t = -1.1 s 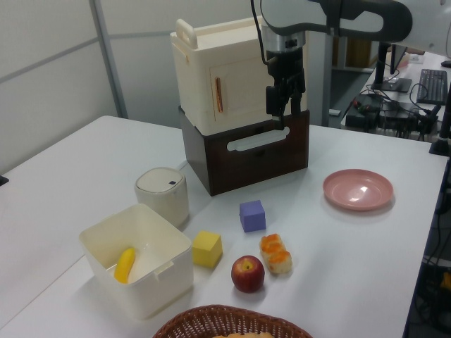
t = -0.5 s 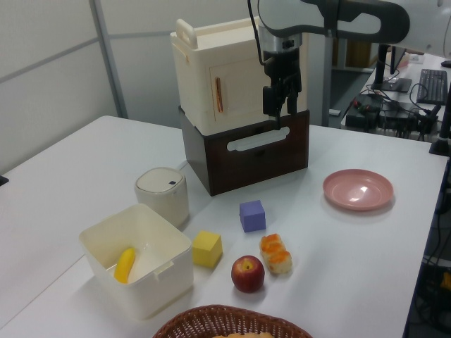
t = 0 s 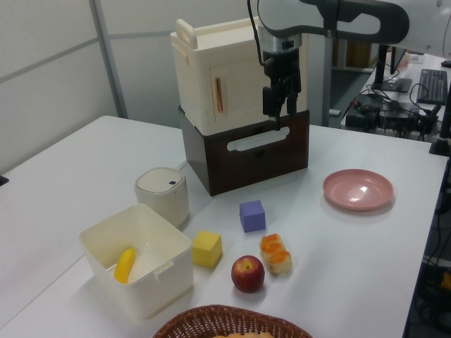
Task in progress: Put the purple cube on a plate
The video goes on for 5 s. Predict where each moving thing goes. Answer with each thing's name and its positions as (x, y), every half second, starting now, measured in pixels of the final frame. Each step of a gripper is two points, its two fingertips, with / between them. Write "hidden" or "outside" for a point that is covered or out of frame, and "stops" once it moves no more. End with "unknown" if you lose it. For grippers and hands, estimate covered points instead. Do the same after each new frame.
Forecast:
purple cube: (252, 215) (252, 215) (252, 215) (252, 215) (252, 215) (252, 215) (254, 207) (268, 180) (299, 159) (343, 161) (349, 175)
gripper: (291, 114)/(276, 129) (290, 118)/(276, 133) (278, 134)/(269, 150) (265, 163)/(259, 180) (253, 188)/(251, 207) (254, 199)/(257, 218) (251, 204)/(253, 216) (270, 167)/(271, 179) (297, 152)/(297, 163) (344, 155)/(344, 165) (350, 172)/(349, 181)

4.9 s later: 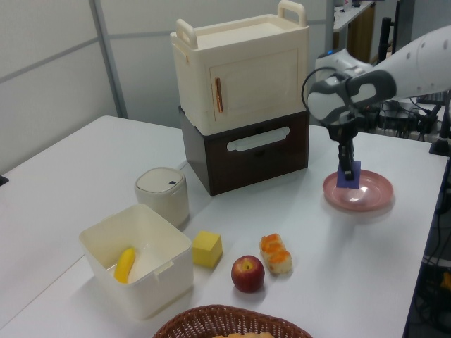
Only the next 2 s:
purple cube: (349, 175) (347, 180) (345, 187) stops
gripper: (351, 170)/(350, 179) (349, 174)/(348, 185) (338, 148)/(336, 163) (299, 134)/(291, 153) (272, 139)/(256, 159)

